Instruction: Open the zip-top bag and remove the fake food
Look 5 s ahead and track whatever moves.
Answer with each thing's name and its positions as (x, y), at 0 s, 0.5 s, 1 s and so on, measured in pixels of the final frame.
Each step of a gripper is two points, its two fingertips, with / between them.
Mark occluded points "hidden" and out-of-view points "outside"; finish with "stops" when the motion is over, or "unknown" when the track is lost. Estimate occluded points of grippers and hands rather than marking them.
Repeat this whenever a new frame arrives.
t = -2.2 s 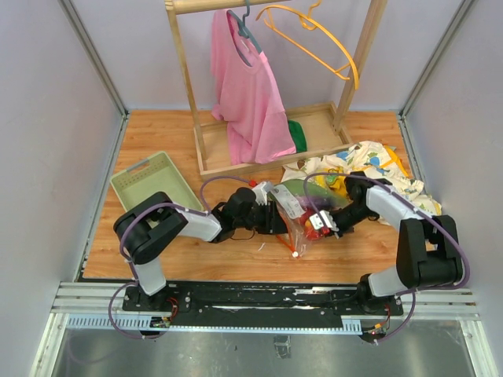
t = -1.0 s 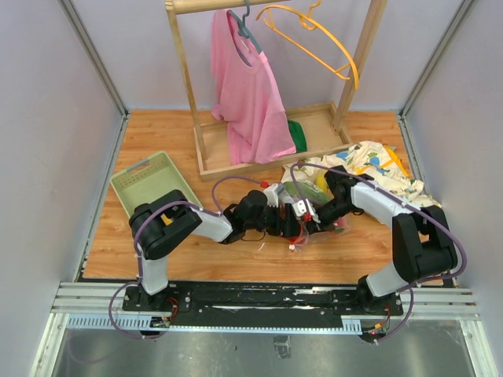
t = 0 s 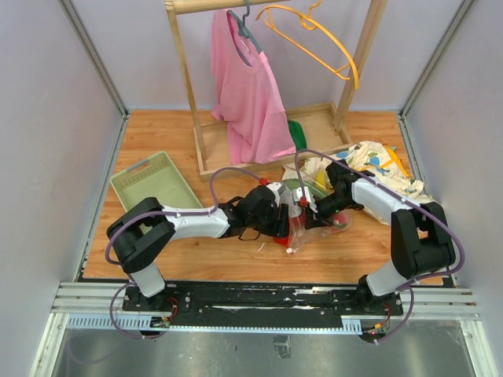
red-orange fake pear: (283, 236) (266, 240) (239, 212) hidden hidden hidden hidden hidden hidden hidden (124, 192)
green fake leafy vegetable: (303, 191) (298, 191) (293, 191) stops
robot's left gripper: (281, 230)/(292, 233) (264, 236)/(276, 239) (241, 208)/(253, 208) (170, 182)/(181, 174) (134, 182)/(148, 176) (129, 181)/(143, 182) (124, 189)/(138, 190) (115, 190)/(128, 188) (109, 192)/(125, 188) (104, 191)/(126, 185) (100, 186)/(123, 179)
robot's right gripper: (306, 228)/(306, 227) (307, 227)/(307, 226) (307, 226)/(306, 225) (306, 221)/(305, 220) (309, 221)/(309, 220) stops

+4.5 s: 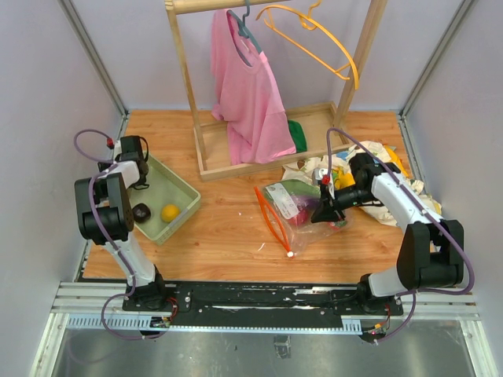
clear zip-top bag with orange zipper: (302, 214) (302, 214) (302, 214) (302, 214) (302, 214) (302, 214) (302, 214) (302, 214) (303, 214) (308, 207) (311, 203)
red-orange fake pear: hidden (124, 192) (135, 190) (138, 190) (136, 190) (133, 189) stops
red fake apple: (298, 214) (298, 214) (298, 214) (298, 214) (298, 214) (298, 214) (298, 214) (298, 214) (297, 214) (289, 210) (287, 206)
green fake leafy vegetable: (292, 191) (292, 191) (292, 191) (292, 191) (292, 191) (292, 191) (292, 191) (292, 191) (293, 190) (300, 184) (302, 181)
pink-red fake peach with green leaf: (337, 218) (337, 218) (337, 218) (337, 218) (337, 218) (337, 218) (337, 218) (337, 218) (337, 218) (341, 211) (342, 208)
robot's left gripper: (104, 191)/(126, 186) (100, 187)/(123, 179) (99, 185)/(122, 176) (108, 177)/(128, 170) (125, 179)/(139, 177) (141, 171)/(150, 169) (209, 186)/(209, 186) (258, 223)/(258, 223) (274, 224)/(275, 224) (280, 217)/(287, 217) (276, 206)/(293, 209)
robot's right gripper: (312, 221)/(311, 219) (312, 220)/(312, 219) (312, 221)/(311, 219) (312, 221)/(311, 219) (312, 221)/(311, 219) (312, 221)/(311, 219) (313, 227)/(309, 211) (313, 222)/(304, 201) (311, 222)/(303, 210) stops

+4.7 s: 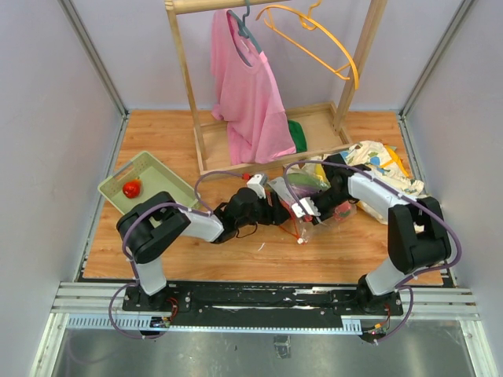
red fake apple: (287, 208) (287, 205) (286, 202) (281, 200) (260, 201) (215, 195) (169, 186) (157, 185) hidden hidden hidden
yellow fake lemon: hidden hidden hidden hidden hidden hidden (170, 213) (170, 213) (171, 212) (170, 209) (161, 207)
robot's left gripper: (278, 212)/(291, 213) (278, 201)/(297, 207) (281, 203)/(297, 211) (277, 199)/(295, 206) (263, 206)/(281, 210) (205, 190)/(227, 187) (147, 187)/(170, 184) (136, 184)/(159, 186) (134, 181)/(154, 186) (128, 175)/(148, 180) (128, 172)/(147, 177)

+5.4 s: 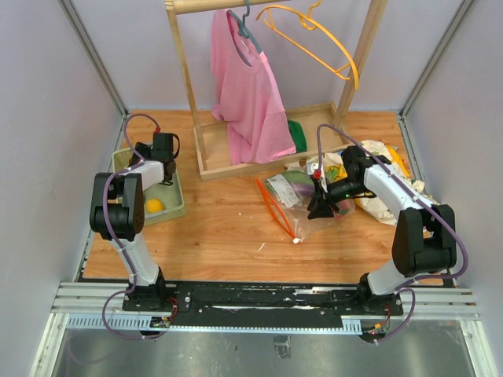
purple fake eggplant: (307, 192) (307, 192) (307, 192) (307, 192) (307, 192) (307, 192) (307, 192) (307, 192) (307, 193) (307, 197) (306, 207)
green fake leafy vegetable: (295, 181) (295, 181) (295, 181) (295, 181) (295, 181) (295, 181) (295, 181) (295, 182) (295, 183) (295, 187) (292, 194)
robot's left gripper: (128, 169)/(149, 175) (133, 164)/(149, 168) (136, 153)/(159, 153) (164, 157)/(186, 153) (202, 177)/(215, 175) (219, 190)/(227, 187) (232, 196)/(240, 193) (241, 209)/(252, 205) (249, 213)/(257, 210) (256, 224)/(262, 222) (259, 228)/(264, 226)
robot's right gripper: (308, 217)/(307, 210) (308, 218)/(307, 211) (308, 218)/(307, 211) (309, 209)/(308, 198) (313, 205)/(309, 182) (317, 206)/(314, 181) (316, 200)/(313, 178) (314, 196)/(310, 176) (307, 199)/(303, 185) (306, 203)/(304, 191) (304, 206)/(303, 198)

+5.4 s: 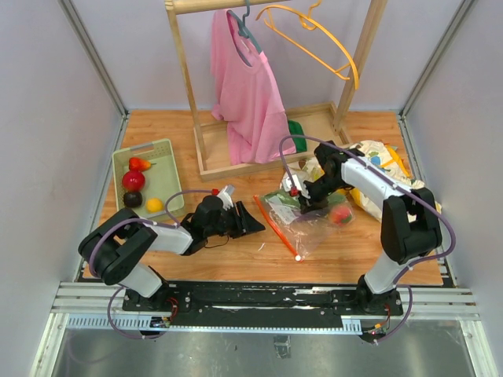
purple fake eggplant: (305, 215) (301, 220) (299, 219) (297, 221) (295, 225) (292, 229) (292, 229) (290, 230) (289, 230) (285, 233) (277, 238)
robot's left gripper: (259, 230)/(265, 227) (261, 231)/(266, 229) (260, 232)/(266, 230) (261, 232)/(267, 230) (269, 240)/(276, 246) (265, 238)/(272, 249) (275, 232)/(282, 242) (284, 226)/(291, 237) (286, 230)/(290, 237) (278, 235)/(282, 242) (270, 239)/(274, 246)
robot's right gripper: (302, 213)/(301, 211) (308, 216)/(302, 200) (306, 224)/(298, 209) (303, 224)/(298, 216) (302, 230)/(296, 222) (302, 232)/(295, 224) (301, 233)/(294, 225) (298, 233)/(292, 225) (298, 233)/(292, 225) (305, 235)/(295, 217) (309, 235)/(301, 215)

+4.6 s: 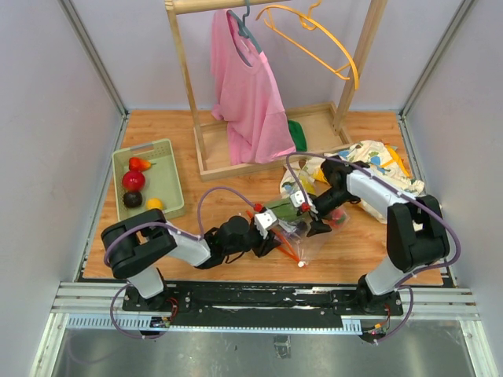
purple fake eggplant: (284, 233) (274, 239) (265, 240) (256, 239) (235, 216) (202, 191) (170, 172) hidden hidden hidden (158, 150)
robot's left gripper: (276, 236)/(281, 242) (265, 241)/(269, 247) (250, 250)/(255, 255) (243, 247)/(248, 250) (223, 224)/(229, 224) (190, 201)/(198, 198) (168, 182)/(174, 177) (154, 169)/(160, 163) (154, 161)/(159, 155) (158, 160)/(161, 153) (162, 155)/(164, 145)

